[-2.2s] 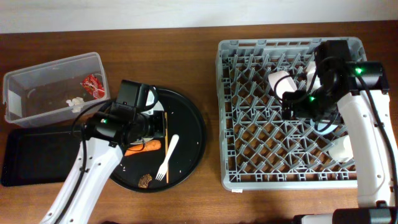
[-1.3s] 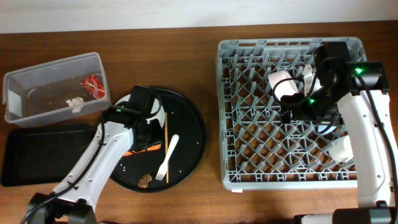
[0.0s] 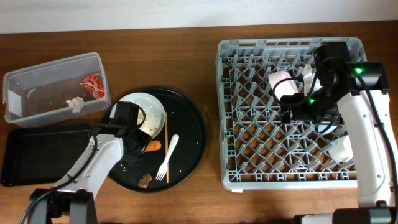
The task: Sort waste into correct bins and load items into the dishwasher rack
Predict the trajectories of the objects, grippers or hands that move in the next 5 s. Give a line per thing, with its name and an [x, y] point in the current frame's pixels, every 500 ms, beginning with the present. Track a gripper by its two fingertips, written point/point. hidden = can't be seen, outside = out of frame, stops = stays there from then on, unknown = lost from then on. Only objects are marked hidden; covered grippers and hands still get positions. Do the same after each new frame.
orange carrot: [142, 147] [144, 160] [144, 161] [128, 162] [87, 160] [53, 162] [52, 169] [51, 173] stops
robot's left gripper: [135, 158]/[144, 144] [135, 168]/[144, 154] [137, 171]/[146, 157] [138, 160]/[142, 157] [80, 142]/[84, 138] [46, 163]/[48, 158] [44, 170]/[57, 145] [72, 162]/[96, 138] [67, 172]/[90, 146] stops
robot's right gripper: [281, 119]/[315, 121] [281, 119]/[315, 120] [281, 119]/[315, 120] [281, 119]/[315, 120] [281, 119]/[315, 120] [281, 119]/[315, 121] [281, 119]/[314, 121] [242, 121]/[272, 119] [166, 157]/[195, 147] [161, 155]/[180, 152] [163, 157]/[180, 155]

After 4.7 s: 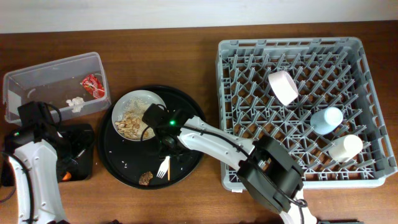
white plastic fork: [169, 156] [172, 157] [187, 151] [198, 143] [216, 134] [232, 141] [235, 142] stops
wooden chopstick: [169, 145] [170, 145] hidden hidden [180, 134] [180, 134] [180, 134] [180, 134] [180, 134] [200, 113] [236, 113]
robot's right gripper: [163, 154]/[180, 152] [167, 159]/[177, 157] [185, 156]/[188, 155] [188, 150]/[191, 150] [230, 123]/[234, 123] [231, 131]/[241, 131] [185, 122]/[201, 118] [176, 142]/[191, 136] [184, 144]/[184, 144] [202, 118]/[202, 118] [237, 120]/[237, 120]

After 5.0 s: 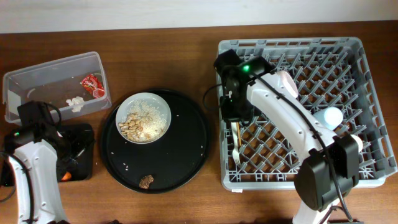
wooden chopstick: [236, 113] [229, 121] [227, 124] stops
pale grey plate: [143, 118] [143, 118] [143, 118] [143, 118] [143, 118] [140, 124] [135, 135] [133, 137] [132, 137] [108, 138] [74, 140]
rice and nut scraps: [142, 123] [142, 123] [142, 123] [142, 123] [141, 123] [138, 129] [134, 139] [132, 141] [131, 141] [107, 142] [74, 144]
brown food lump: [146, 182] [146, 182] [146, 182] [146, 182] [146, 182] [144, 188] [143, 198] stops
round black tray: [155, 141] [155, 141] [155, 141] [155, 141] [154, 141] [152, 147] [150, 155] [149, 157] stops
robot's left gripper: [66, 171]/[90, 146] [66, 171]/[89, 145] [107, 130]/[133, 117] [160, 109]/[187, 106] [169, 117]/[179, 116] [166, 126]/[166, 125] [160, 137]/[160, 137] [157, 134]/[157, 134] [160, 136]/[160, 136] [132, 126]/[132, 126] [91, 121]/[91, 121]
robot's right gripper: [237, 120]/[237, 120] [235, 122]/[246, 121] [305, 114]/[326, 119] [299, 125]/[319, 130] stops

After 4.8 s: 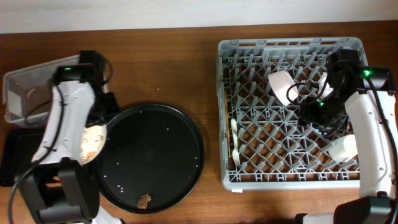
pale grey plate: [80, 140] [65, 140] [62, 139] [64, 132] [62, 127] [59, 128] [59, 129] [60, 128] [73, 125] [134, 109] [195, 93]
rice and nut scraps: [80, 144] [65, 144] [62, 148] [66, 152] stops
robot's left gripper: [105, 122]/[105, 122] [80, 119]/[80, 119] [81, 116]/[81, 116] [70, 117]/[70, 117] [61, 114]/[61, 114] [54, 117]/[54, 117] [50, 118]/[50, 118] [46, 116]/[46, 116] [70, 111]/[70, 111] [179, 92]/[179, 92] [254, 87]/[254, 87]
robot's right gripper: [299, 124]/[318, 129] [299, 125]/[318, 130] [299, 125]/[318, 130] [298, 128]/[317, 133] [298, 128]/[317, 133] [298, 128]/[318, 133] [299, 128]/[318, 133] [299, 129]/[318, 133] [303, 132]/[323, 137] [312, 137]/[331, 144] [328, 141]/[348, 151]

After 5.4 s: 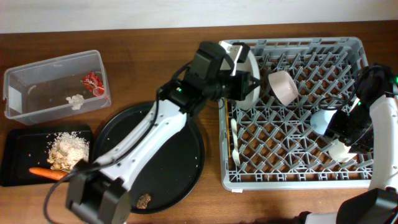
pale grey plate: [244, 81] [240, 87] [235, 93] stops
brown food lump: [144, 201] [144, 201] [144, 201] [144, 201] [144, 201] [144, 201] [144, 201] [145, 202] [139, 189] [123, 154] hidden
robot's left gripper: [261, 81]/[261, 81] [267, 93]/[267, 93] [210, 98]/[226, 94] [160, 113]/[182, 106] [108, 145]/[134, 133] [125, 189]/[149, 175] [135, 199]/[153, 187] [139, 203]/[156, 195] [143, 204]/[150, 201] [119, 152]/[125, 148] [60, 159]/[64, 152]
robot's right gripper: [328, 141]/[348, 151] [328, 141]/[348, 151] [328, 141]/[348, 150] [328, 140]/[348, 150] [309, 135]/[329, 142] stops

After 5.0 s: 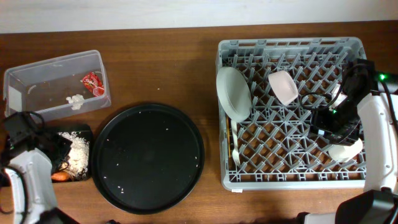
robot's left gripper: [60, 159]/[64, 152] [61, 173]/[71, 157] [106, 133]/[132, 124] [97, 133]/[132, 130] [92, 154]/[129, 151] stops
robot's right gripper: [309, 135]/[329, 142] [309, 135]/[329, 142] [307, 134]/[329, 142] [308, 126]/[335, 132] [300, 157]/[336, 162] [300, 157]/[336, 162] [293, 147]/[332, 139] [276, 140]/[310, 130] [273, 138]/[305, 131] stops

